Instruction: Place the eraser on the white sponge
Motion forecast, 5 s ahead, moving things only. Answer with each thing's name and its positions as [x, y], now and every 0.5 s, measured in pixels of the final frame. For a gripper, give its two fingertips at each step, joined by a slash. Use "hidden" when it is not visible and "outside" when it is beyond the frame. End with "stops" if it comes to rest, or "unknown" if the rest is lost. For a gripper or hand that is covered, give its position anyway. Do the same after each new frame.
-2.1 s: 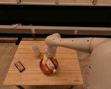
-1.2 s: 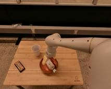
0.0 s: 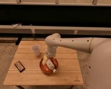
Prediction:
black eraser with orange label: [20, 66] [20, 66] [20, 66] [20, 66] [20, 66] [20, 66] [20, 66] [19, 66] [19, 67] [19, 67] [19, 64]
robot's right gripper: [54, 60]/[44, 66] [54, 55]/[44, 61] [54, 51]/[44, 57] [50, 52]/[40, 59] [42, 58]/[33, 69] [33, 63]/[24, 74] [29, 63]/[20, 73] [28, 63]/[20, 73] [25, 65]/[17, 75] [22, 68]/[19, 73] [21, 69]/[21, 70]

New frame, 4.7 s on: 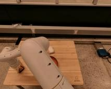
black eraser with orange label: [19, 67] [19, 62] [19, 57] [28, 49] [40, 43] [49, 45] [51, 48] [50, 48] [50, 48] stops
robot's right gripper: [21, 69]/[20, 71] [21, 69]/[20, 69] [21, 62]/[20, 63] [30, 51]/[29, 51] [42, 45]/[42, 46] [51, 48]/[51, 48] [52, 51]/[51, 52] [51, 51]/[50, 51] [52, 50]/[51, 50] [54, 49]/[49, 52] [55, 48]/[47, 52]

